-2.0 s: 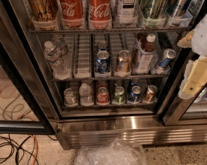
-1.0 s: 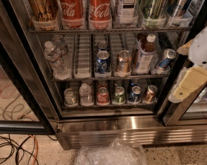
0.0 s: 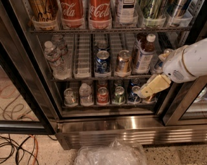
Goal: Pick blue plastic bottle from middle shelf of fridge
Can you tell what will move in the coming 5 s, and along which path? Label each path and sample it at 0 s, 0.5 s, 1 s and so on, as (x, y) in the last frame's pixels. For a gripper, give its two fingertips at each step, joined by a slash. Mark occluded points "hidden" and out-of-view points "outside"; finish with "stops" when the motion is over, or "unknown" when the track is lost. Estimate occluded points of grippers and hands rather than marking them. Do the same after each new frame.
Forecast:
robot gripper: (139, 95)/(159, 56) (136, 93)/(158, 56) (129, 91)/(158, 60) (127, 87)/(163, 63) (125, 79)/(166, 60) (123, 76)/(166, 59) (124, 74)/(166, 59) (128, 66)/(156, 58) (134, 62)/(151, 59) (136, 63)/(153, 60) (137, 62)/(154, 60)

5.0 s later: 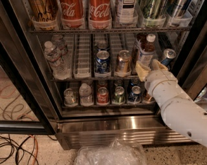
robot gripper: (137, 62)/(154, 60) (136, 61)/(154, 59) (137, 59)/(154, 58) (138, 58)/(156, 57) (136, 57)/(156, 56) (135, 56)/(155, 55) (134, 55)/(154, 55) (134, 55)/(154, 55) (134, 54)/(154, 54) (135, 53)/(156, 54) (136, 53)/(157, 54)

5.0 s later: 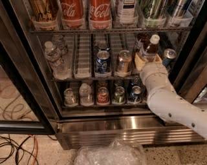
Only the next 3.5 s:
tea bottle with blue label: (147, 56) (147, 56) (147, 54) (148, 51) (148, 53) (144, 55) (139, 58) (141, 65)
tea bottle with blue label: (140, 48) (139, 48) (139, 48) (141, 49) (141, 51) (142, 53) (143, 54) (144, 56)
robot gripper: (136, 53)/(157, 54) (136, 52)/(158, 54) (136, 51)/(158, 52) (137, 49)/(159, 50) (137, 51)/(159, 52) (132, 56)/(155, 56) (127, 60)/(150, 60) (130, 66)/(153, 67)

